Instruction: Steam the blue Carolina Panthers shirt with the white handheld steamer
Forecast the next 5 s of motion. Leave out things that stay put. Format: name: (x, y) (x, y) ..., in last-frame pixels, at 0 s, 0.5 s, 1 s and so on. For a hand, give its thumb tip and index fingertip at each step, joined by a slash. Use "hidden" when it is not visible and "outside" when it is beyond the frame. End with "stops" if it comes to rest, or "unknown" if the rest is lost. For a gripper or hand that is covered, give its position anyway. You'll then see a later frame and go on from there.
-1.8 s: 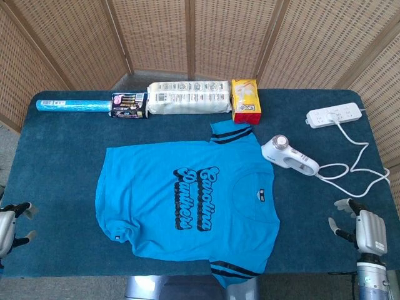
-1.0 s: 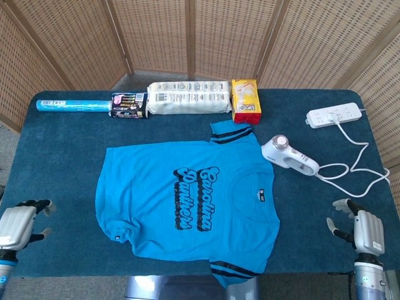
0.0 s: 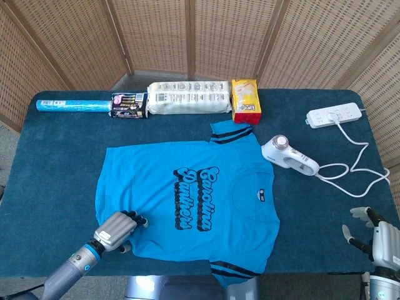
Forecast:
left robot hand: (129, 246)/(147, 224) (131, 239)/(140, 228) (131, 237)/(136, 232) (130, 239)/(134, 234) (131, 239)/(135, 233) stops
right robot hand: (344, 226)/(351, 211) (342, 223)/(348, 208) (328, 207)/(334, 187) (308, 180)/(317, 148) (296, 166)/(308, 131) (290, 163)/(302, 134) (293, 165)/(298, 139) (294, 164)/(298, 141) (296, 163)/(300, 142) (297, 161)/(301, 144) (298, 158)/(303, 143)

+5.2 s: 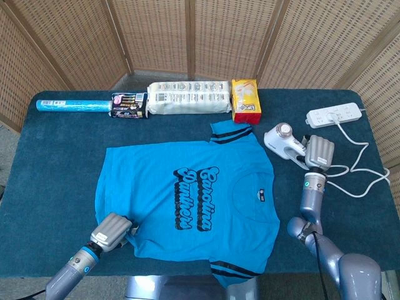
white handheld steamer: (292, 148) (277, 150) (254, 168) (237, 179) (229, 182) (220, 185) (214, 186) (219, 187) (224, 186) (218, 186) (219, 187)
right robot hand: (298, 156)/(304, 141) (287, 159)/(292, 142) (266, 176)/(268, 157) (247, 187)/(246, 167) (239, 190)/(237, 171) (229, 193)/(226, 173) (223, 194)/(220, 174) (228, 194)/(225, 175) (234, 194)/(231, 175) (227, 193)/(224, 174) (228, 195)/(225, 175)

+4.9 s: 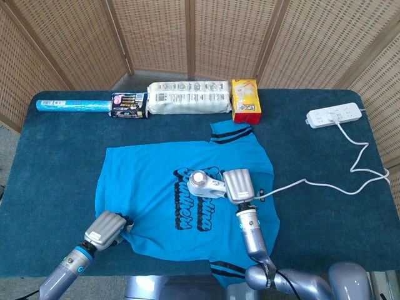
white handheld steamer: (216, 187) (228, 186) (236, 187) (225, 191) (219, 196) (223, 195) (226, 185) (227, 186) (226, 196) (228, 202) (231, 190)
right robot hand: (225, 194)/(222, 175) (238, 195)/(235, 176) (246, 196)/(244, 177) (235, 200)/(232, 180) (230, 204)/(226, 184) (235, 202)/(231, 183) (237, 193)/(234, 173) (238, 195)/(234, 176) (237, 204)/(232, 185) (239, 211)/(234, 191) (242, 198)/(238, 179)

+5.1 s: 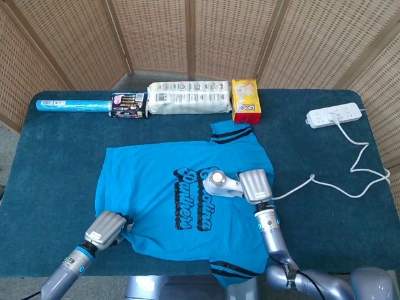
white handheld steamer: (232, 186) (232, 191) (231, 201) (234, 210) (244, 195) (268, 165) (281, 151) (285, 148) stops
left robot hand: (126, 233)/(130, 227) (126, 233)/(130, 228) (127, 234)/(131, 228) (127, 234)/(131, 229) (126, 234)/(130, 228) (124, 234)/(128, 228) (123, 235)/(127, 229) (123, 235)/(127, 229) (123, 235)/(127, 229) (120, 236)/(127, 225) (113, 237)/(126, 214)
right robot hand: (242, 195)/(239, 176) (242, 200)/(237, 182) (242, 210)/(236, 190) (246, 218)/(240, 200) (255, 204)/(251, 184) (278, 173)/(277, 154) (289, 160)/(291, 142) (292, 156)/(296, 138) (292, 158)/(296, 136) (292, 158)/(297, 127) (291, 159)/(297, 128)

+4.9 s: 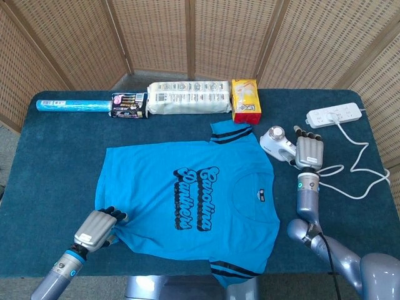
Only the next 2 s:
left robot hand: (115, 237)/(127, 219) (103, 237)/(117, 205) (79, 236)/(90, 201) (44, 244)/(50, 208) (21, 253)/(24, 221)
right robot hand: (289, 158)/(296, 127) (292, 163)/(298, 131) (292, 170)/(297, 143) (301, 190)/(307, 169) (314, 205)/(316, 188)

